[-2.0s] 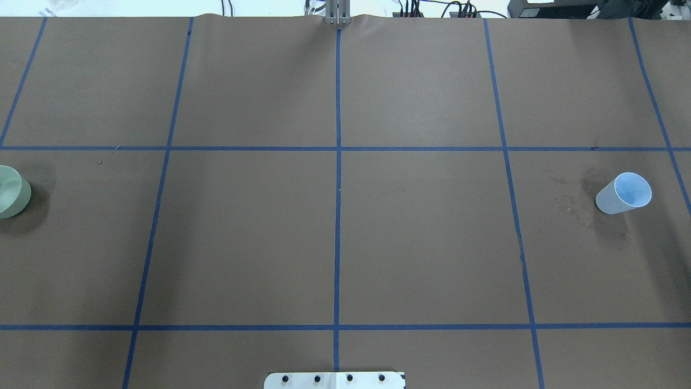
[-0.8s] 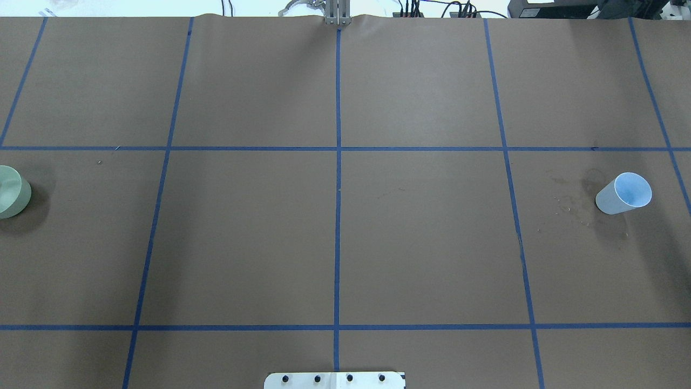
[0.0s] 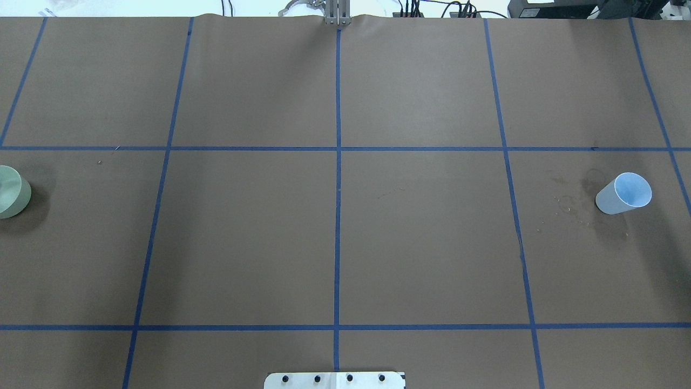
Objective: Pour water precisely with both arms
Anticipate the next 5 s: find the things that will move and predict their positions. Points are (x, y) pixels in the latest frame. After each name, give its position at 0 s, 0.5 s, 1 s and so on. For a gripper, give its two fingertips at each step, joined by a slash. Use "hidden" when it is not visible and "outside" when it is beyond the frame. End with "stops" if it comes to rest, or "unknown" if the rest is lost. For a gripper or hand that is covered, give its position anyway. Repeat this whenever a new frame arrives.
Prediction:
pale green bowl: (3, 192) (3, 192) (3, 192) (3, 192) (3, 192) (3, 192) (21, 181) (95, 163) (244, 168) (327, 167) (339, 169)
robot's left gripper: outside outside outside outside outside outside outside (58, 158)/(59, 158) (223, 173)/(223, 173) (305, 169)/(305, 169) (311, 172)/(312, 172)

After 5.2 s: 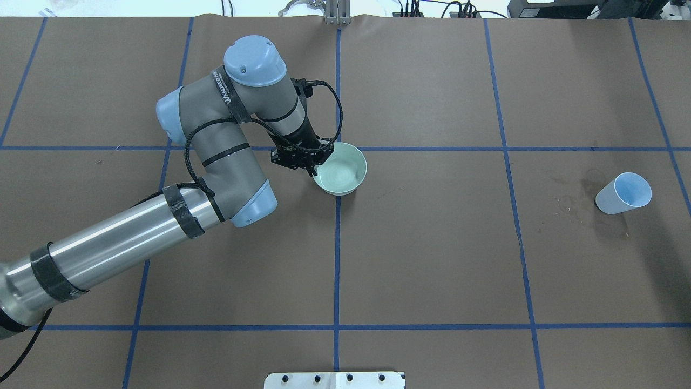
light blue cup: (624, 193) (624, 193) (624, 193) (624, 193) (624, 193) (624, 193) (624, 193) (624, 193) (624, 193) (623, 193) (594, 173)
robot's left gripper: (312, 172)/(313, 172) (312, 172)/(313, 172) (296, 162)/(330, 155) (275, 157)/(317, 148) (272, 152)/(314, 143) (270, 151)/(312, 141) (265, 151)/(308, 141) stops
robot's right gripper: outside outside outside (677, 181)/outside (681, 206)/outside (656, 217)/(676, 192) (636, 215)/(658, 190) (626, 217)/(649, 194) (616, 211)/(640, 188) (610, 209)/(633, 187) (596, 196)/(613, 178)

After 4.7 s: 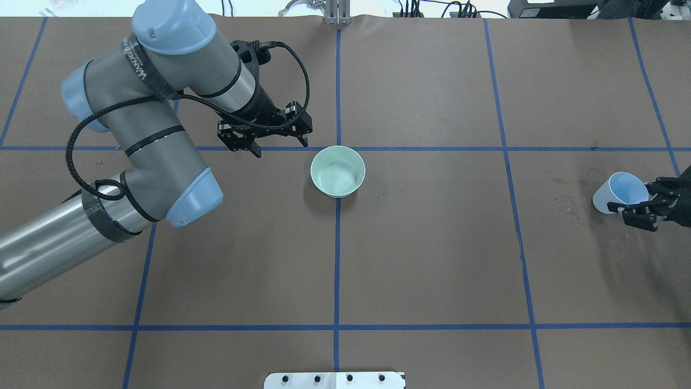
light blue cup: (621, 192) (569, 156) (533, 131) hidden hidden (371, 154) (374, 158) (376, 161) (376, 157) (374, 157) (386, 150)
robot's left gripper: (261, 152)/(304, 143) (254, 150)/(297, 140) (231, 143)/(273, 133) (211, 131)/(252, 121) (153, 124)/(193, 118) (125, 119)/(165, 114) (120, 123)/(159, 117) (113, 131)/(152, 125) stops
robot's right gripper: (608, 206)/(627, 187) (569, 175)/(587, 158) (487, 140)/(510, 124) (405, 165)/(429, 146) (368, 177)/(389, 154) (362, 169)/(375, 142) (370, 175)/(374, 145) (374, 176)/(375, 145) (377, 170)/(375, 139) (372, 170)/(371, 140) (370, 171)/(385, 144)

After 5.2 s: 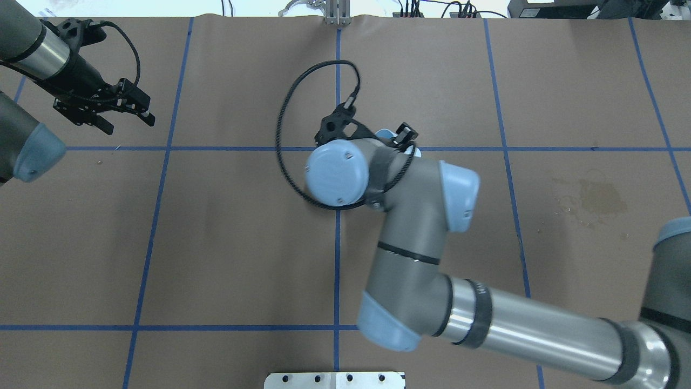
light blue cup: (396, 146) (496, 138) (539, 142) (576, 148) (597, 152) (593, 161) (591, 168) (591, 173) stops
robot's left gripper: (113, 131)/(152, 123) (113, 120)/(152, 112) (116, 119)/(156, 111) (116, 119)/(157, 111) (117, 119)/(157, 110) (117, 118)/(157, 109) (118, 118)/(158, 109) (122, 120)/(162, 110) (137, 131)/(178, 121) (211, 161)/(252, 152) (279, 174)/(319, 168)
robot's right gripper: (386, 167)/(407, 143) (483, 148)/(513, 133) (539, 155)/(571, 149) (572, 159)/(601, 160) (580, 155)/(608, 158) (574, 165)/(602, 169) (573, 167)/(607, 172) (594, 179)/(633, 184) (611, 188)/(651, 193) (661, 187)/outside outside

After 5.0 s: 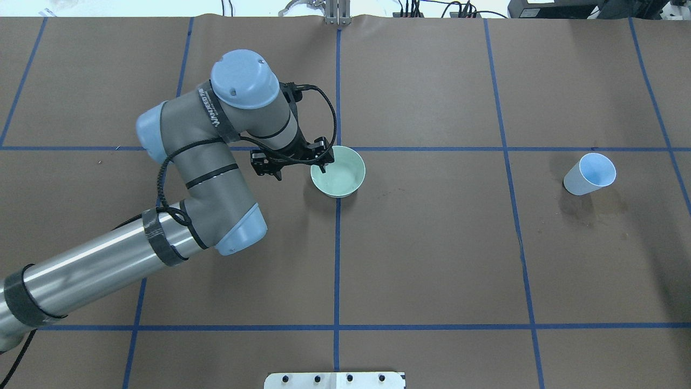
pale green bowl: (338, 172) (338, 171) (334, 168) (228, 160) (114, 183) (66, 195) (59, 199) stops
robot's left gripper: (280, 175)/(320, 168) (295, 178)/(329, 173) (310, 171)/(312, 170) (214, 158)/(215, 158) (85, 179)/(86, 179) (40, 193)/(41, 193) (6, 183)/(29, 187) outside outside outside outside

